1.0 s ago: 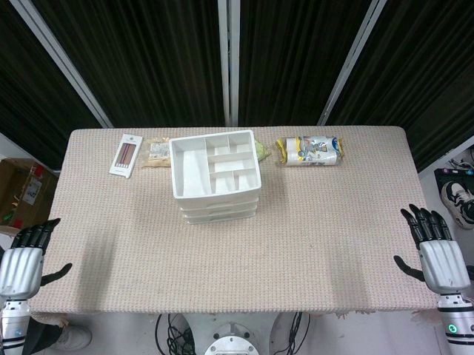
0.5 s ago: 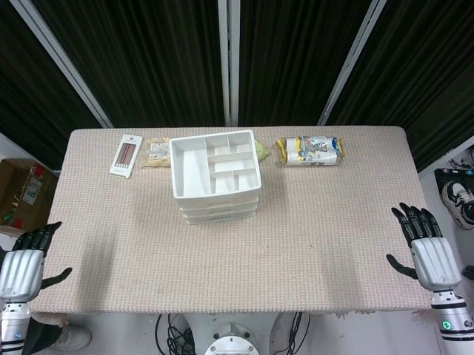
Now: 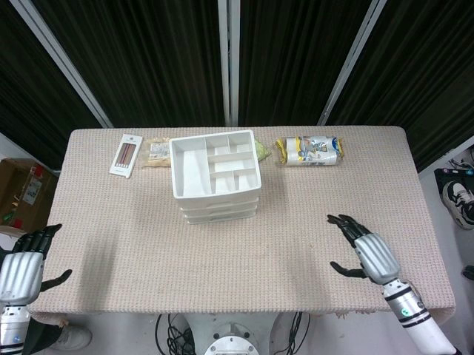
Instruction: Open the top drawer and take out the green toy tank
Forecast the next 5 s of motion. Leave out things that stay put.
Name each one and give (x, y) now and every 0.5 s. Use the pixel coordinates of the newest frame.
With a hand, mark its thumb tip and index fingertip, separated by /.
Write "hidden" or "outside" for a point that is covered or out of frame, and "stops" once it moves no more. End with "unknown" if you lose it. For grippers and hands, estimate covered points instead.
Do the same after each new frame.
clear plastic top drawer: (216, 180) (216, 180) (216, 180) (213, 180) (214, 185) (215, 189) (216, 190) (216, 190) (216, 197) (216, 214) (216, 217)
green toy tank: hidden hidden hidden hidden hidden hidden hidden hidden (239, 197) (241, 214) (241, 216)
right robot hand: (331, 263)/(327, 216) (259, 257)/(248, 213) (225, 247)/(215, 206) (215, 239)/(204, 205) (216, 244)/(204, 210) (224, 264)/(208, 225) (244, 262)/(227, 216) (250, 239)/(238, 200) (253, 245)/(237, 214) (257, 265)/(238, 236) (269, 274)/(247, 237)

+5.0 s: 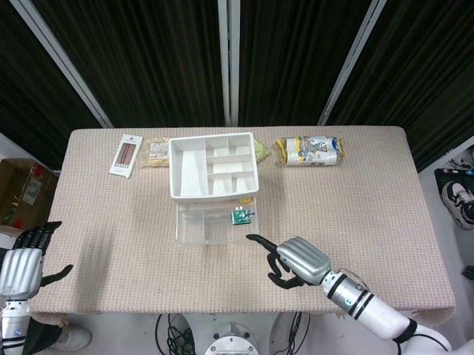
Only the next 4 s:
green toy tank: (241, 216) (241, 216) hidden hidden hidden (250, 217) (293, 242) (281, 259) (280, 255)
left robot hand: (72, 266)/(61, 222) (69, 268)/(56, 225) (67, 268)/(54, 226) (70, 267)/(56, 224) (68, 266)/(55, 223) (73, 262)/(61, 219) (76, 260)/(66, 217) stops
right robot hand: (269, 274)/(247, 237) (254, 241)/(230, 223) (236, 225)/(214, 212) (237, 223)/(218, 212) (238, 222)/(216, 212) (250, 223)/(239, 204) (294, 248)/(283, 233) (290, 261)/(278, 243) (328, 248)/(314, 209)

